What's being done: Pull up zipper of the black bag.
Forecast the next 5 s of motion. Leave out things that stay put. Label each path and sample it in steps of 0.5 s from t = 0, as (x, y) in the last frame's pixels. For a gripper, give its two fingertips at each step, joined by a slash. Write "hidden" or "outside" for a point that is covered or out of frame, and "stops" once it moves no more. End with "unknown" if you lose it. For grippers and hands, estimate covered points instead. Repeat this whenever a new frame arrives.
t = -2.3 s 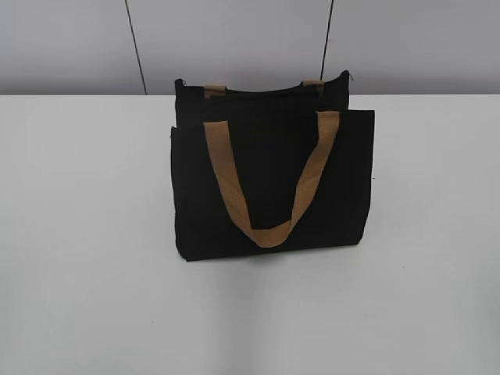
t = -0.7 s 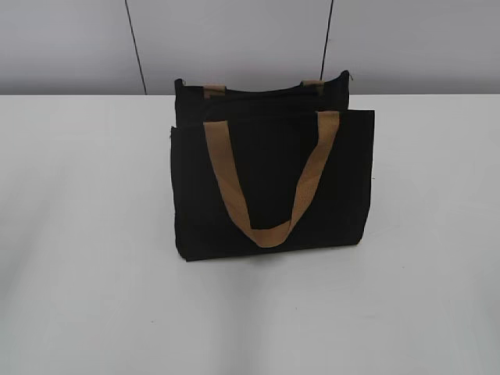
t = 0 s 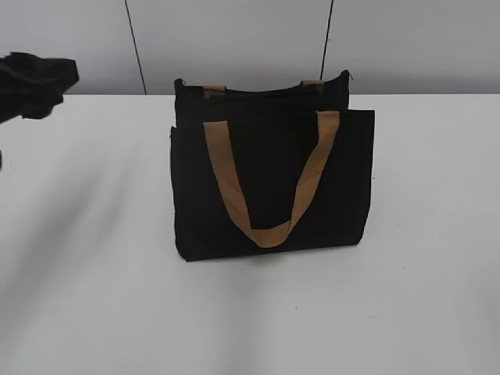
metal zipper pull with ring: hidden hidden hidden hidden hidden hidden hidden hidden hidden (167, 99) (182, 102)
robot's left gripper: (43, 69)/(77, 74) (91, 145)/(119, 153) (131, 175)/(154, 186) (159, 173)/(177, 188) (174, 178)/(189, 196) (180, 174)/(194, 191) (183, 176)/(192, 187) (187, 181)/(187, 181) (160, 141)/(160, 141) (131, 82)/(131, 82) (128, 66)/(128, 66)

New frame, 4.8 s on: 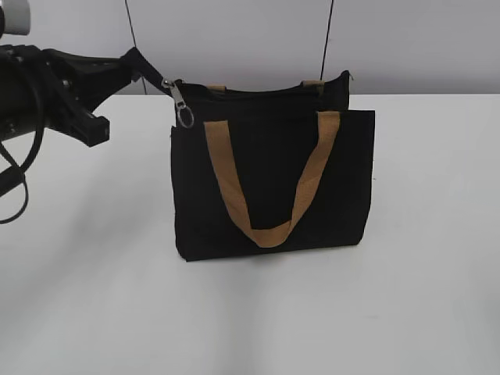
metal zipper pull with ring: (180, 104) (185, 102) (190, 102) (193, 98) (194, 98) (193, 98) (192, 97) (188, 96) (186, 98) (183, 97) (193, 112)
robot's left gripper: (126, 70)/(126, 70) (148, 72)/(148, 72) (150, 60)/(150, 60) (150, 58)/(150, 58) (150, 58)/(150, 58) (150, 57)/(150, 57) (150, 58)/(150, 58) (150, 59)/(150, 59) (146, 74)/(146, 74) (124, 118)/(124, 118) (111, 132)/(111, 132)
robot's right gripper: outside outside (400, 207)/(422, 183) (280, 134)/(295, 111) (220, 98)/(234, 80) (195, 128)/(206, 113) (198, 123)/(206, 114) (191, 112)/(200, 104) (197, 108)/(197, 108) (198, 93)/(198, 93) (214, 103)/(214, 103)

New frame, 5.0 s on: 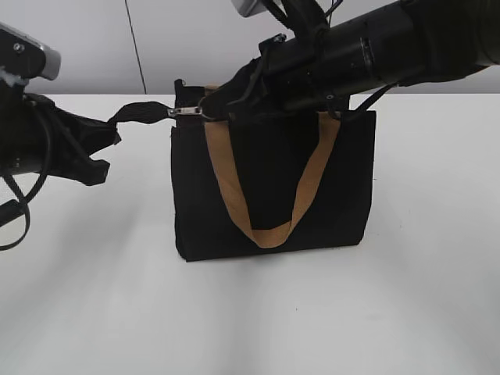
metal zipper pull with ring: (193, 112) (212, 104) (261, 94) (308, 94) (332, 96) (328, 99) (323, 102) stops
robot's left gripper: (111, 132)/(111, 132) (102, 144)/(102, 144) (102, 144)/(102, 144) (102, 144)/(102, 144) (102, 144)/(102, 144) (70, 124)/(89, 131) (29, 173)/(59, 178) outside outside outside outside
robot's right gripper: (214, 103)/(214, 103) (232, 96)/(232, 96) (278, 81)/(278, 81) (338, 82)/(338, 82) (352, 95)/(352, 95) (354, 77)/(368, 73) (368, 106)/(384, 102) (430, 147)/(448, 137) outside outside outside

